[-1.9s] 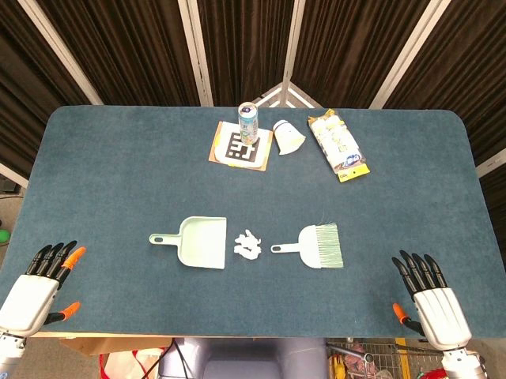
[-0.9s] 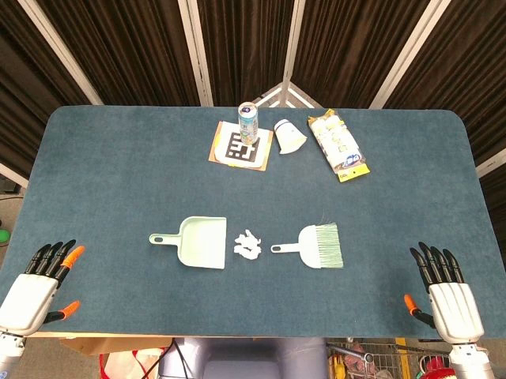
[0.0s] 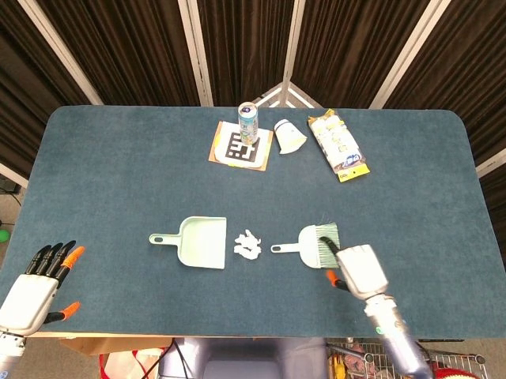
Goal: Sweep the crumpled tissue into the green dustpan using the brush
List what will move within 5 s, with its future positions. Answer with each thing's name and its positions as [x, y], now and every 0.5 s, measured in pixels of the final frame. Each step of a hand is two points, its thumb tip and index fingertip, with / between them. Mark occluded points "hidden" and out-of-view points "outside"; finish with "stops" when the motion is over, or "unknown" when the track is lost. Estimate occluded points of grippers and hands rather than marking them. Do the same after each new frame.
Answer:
left robot hand: [78, 303]/[83, 248] [79, 303]/[84, 247] [80, 303]/[86, 247] [81, 302]/[87, 247] [85, 300]/[92, 245] [105, 289]/[118, 237] [145, 261]/[159, 221] [165, 248]/[175, 220] [161, 245]/[168, 219] [164, 242]/[172, 223] [174, 240]/[181, 221]
right robot hand: [328, 272]/[321, 238] [300, 262]/[293, 235] [293, 258]/[288, 233] [290, 256]/[285, 236] [289, 253]/[286, 235] [290, 245]/[289, 227] [292, 243]/[293, 225] [298, 242]/[298, 226] [301, 242]/[300, 227] [301, 244]/[300, 227] [293, 250]/[291, 233]

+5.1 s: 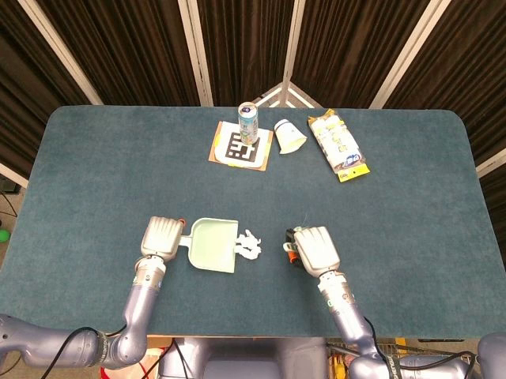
green dustpan: [206, 245] [217, 249] [227, 248] [228, 249] stops
green hand brush: [305, 247] [282, 249] [253, 256] [255, 252] [260, 251] [265, 243] [272, 222] [282, 231] [287, 236] [287, 239] [280, 246]
crumpled white tissue: [247, 246] [251, 244] [236, 238] [238, 234] [241, 232] [245, 233] [250, 235] [250, 235] [251, 235] [251, 236] [249, 240]
left robot hand: [176, 240]/[183, 221] [187, 243]/[194, 225] [198, 242]/[204, 225] stops
right robot hand: [291, 251]/[289, 235] [266, 252]/[266, 235] [234, 254]/[232, 242] [250, 239]/[248, 228] [259, 238]/[258, 227] [263, 231]/[262, 220] [269, 212]/[267, 201] [274, 220]/[273, 209] [281, 225]/[279, 214] [282, 230]/[280, 219] [268, 239]/[267, 228]

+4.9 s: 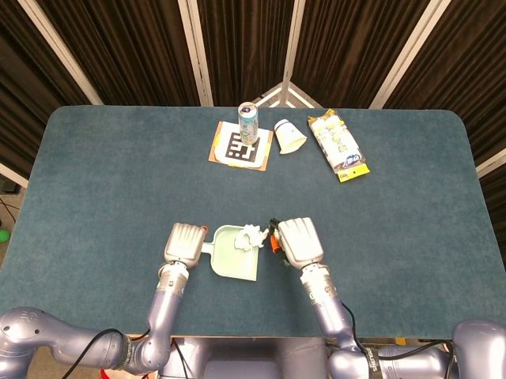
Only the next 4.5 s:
green hand brush: [285, 242] [251, 268] [255, 252] [255, 246] [261, 239] [287, 223] [318, 223] [338, 218] [347, 219] [347, 219]
crumpled white tissue: [251, 238] [232, 256] [230, 248] stops
left robot hand: [198, 246]/[206, 228] [201, 248]/[209, 230] [200, 247]/[207, 229] [199, 248]/[207, 230] [192, 262]/[203, 214] [183, 253]/[191, 202] [169, 247]/[175, 194] [160, 246]/[165, 191] [150, 249]/[152, 192] [131, 257]/[131, 199]
right robot hand: [273, 236]/[272, 225] [234, 255]/[233, 244] [243, 239]/[240, 228] [245, 228]/[243, 218] [253, 218]/[251, 208] [282, 205]/[281, 197] [317, 203]/[317, 194] [349, 204]/[351, 176] [374, 208]/[376, 166] [377, 238]/[383, 188]

